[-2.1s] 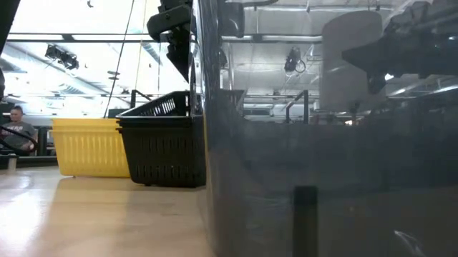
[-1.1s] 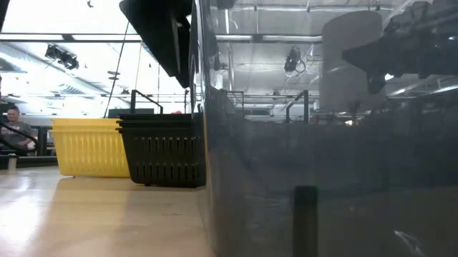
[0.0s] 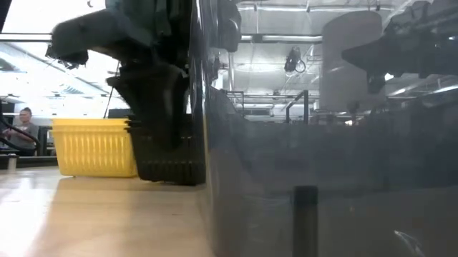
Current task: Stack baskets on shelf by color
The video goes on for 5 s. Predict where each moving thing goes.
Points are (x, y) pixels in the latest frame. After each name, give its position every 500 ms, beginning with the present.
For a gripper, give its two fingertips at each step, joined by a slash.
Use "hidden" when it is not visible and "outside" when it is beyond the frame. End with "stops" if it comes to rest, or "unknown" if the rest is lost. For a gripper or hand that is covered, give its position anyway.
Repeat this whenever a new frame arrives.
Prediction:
black slotted basket: (183, 143) (213, 136) (222, 100) (191, 111) (171, 116) (166, 116) (164, 116) (161, 131) stops
stack of black slotted baskets: (183, 152) (213, 144) (222, 108) (191, 117) (170, 121) (165, 121) (162, 121) (161, 135) stops
robot's left gripper: (180, 145)/(171, 149) (206, 139)/(204, 140) (217, 91)/(217, 91) (186, 110)/(186, 111) (167, 114)/(166, 114) (164, 114)/(163, 114) (163, 113)/(162, 114) (165, 113)/(164, 114) (173, 114)/(174, 115) (179, 116)/(181, 115) (166, 135)/(166, 136)

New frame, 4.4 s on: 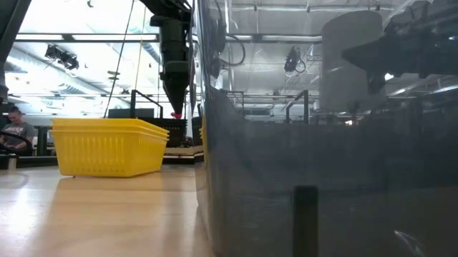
stack of yellow baskets: (110, 147) (110, 147) (110, 147) (110, 147) (110, 147) (110, 147) (110, 147) (110, 147) (110, 147) (110, 147) (130, 139)
robot's left gripper: (180, 115)/(181, 115) (171, 133)/(171, 133) (170, 135)/(169, 135) (157, 133)/(156, 133) (156, 133)/(155, 133) (155, 132)/(153, 132) (160, 123)/(156, 125) (161, 86)/(154, 81) (118, 100)/(102, 92) (107, 136)/(94, 137) (114, 140)/(113, 140)

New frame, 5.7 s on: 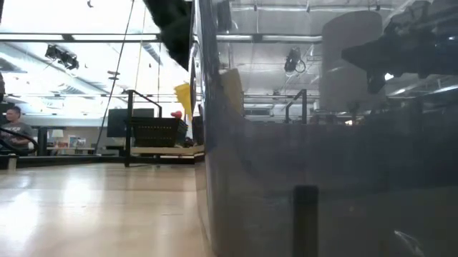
stack of yellow baskets: (209, 100) (215, 126) (208, 131) stops
robot's left gripper: (215, 90)/(215, 90) (220, 121)/(220, 121) (212, 125)/(212, 125) (208, 125)/(209, 127) (230, 94)/(227, 91) (221, 23)/(216, 17) (168, 27)/(163, 22) (130, 28)/(126, 24) (117, 37)/(115, 35) (107, 45)/(106, 44) (103, 37)/(103, 37)
robot's right gripper: (340, 54)/(340, 54) (340, 54)/(340, 54) (340, 53)/(340, 54) (340, 53)/(340, 54) (340, 54)/(340, 54) (340, 53)/(340, 54) (348, 21)/(348, 22) (342, 28)/(342, 29) (314, 45)/(314, 46) (265, 72)/(265, 73) (313, 108)/(316, 110)

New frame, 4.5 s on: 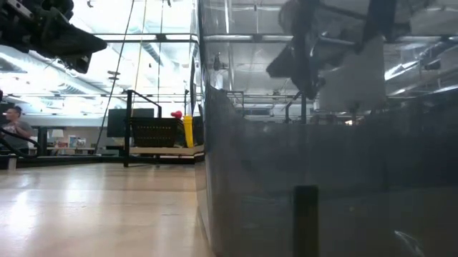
translucent gray bin: (379, 150) (379, 150) (379, 150) (380, 148) (383, 127) (389, 61) (415, 71) (415, 106) (414, 118) (412, 123) (410, 126)
robot's right gripper: (265, 72)/(265, 73) (313, 108)/(316, 110) (338, 126)/(340, 126) (345, 164)/(345, 163) (354, 122)/(354, 122) outside outside outside outside outside outside/(454, 109)

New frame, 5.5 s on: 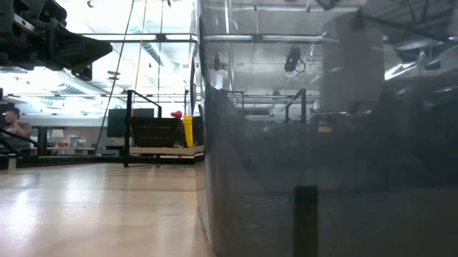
translucent gray bin: (329, 128) (329, 128) (322, 118) (304, 93) (286, 67) (288, 20) (275, 3) (322, 11) (377, 29) (391, 67) (404, 106)
robot's right gripper: (429, 55)/(413, 66) outside/(407, 4) outside outside (397, 136)/(399, 137) (298, 37)/(298, 38) outside (350, 34)/(351, 34) (369, 56)/(369, 56) (350, 65)/(350, 65) (350, 92)/(350, 92)

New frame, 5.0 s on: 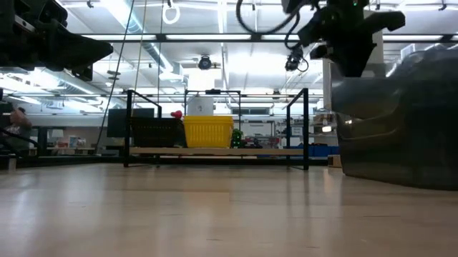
translucent gray bin: (404, 106) (411, 101) (416, 95) (417, 101) (419, 109) (422, 111) (417, 121) (393, 110) (369, 100) (296, 98) (281, 98)
translucent gray bin: (410, 128) (414, 128) (418, 129) (419, 130) (420, 131) (423, 132) (418, 133) (393, 128) (369, 123) (296, 122) (281, 121)
translucent gray bin: (410, 146) (414, 146) (419, 147) (421, 148) (421, 148) (424, 148) (419, 148) (394, 147) (369, 146) (296, 145) (281, 145)
robot's right gripper: (350, 92)/(350, 92) (370, 103)/(363, 104) (371, 98)/(371, 98) (375, 98)/(370, 99) (380, 110)/(371, 112) (379, 113)/(376, 113) (384, 104)/(372, 106) (371, 138)/(357, 138) (273, 125)/(273, 127) (244, 112)/(255, 120) (236, 49)/(245, 61)

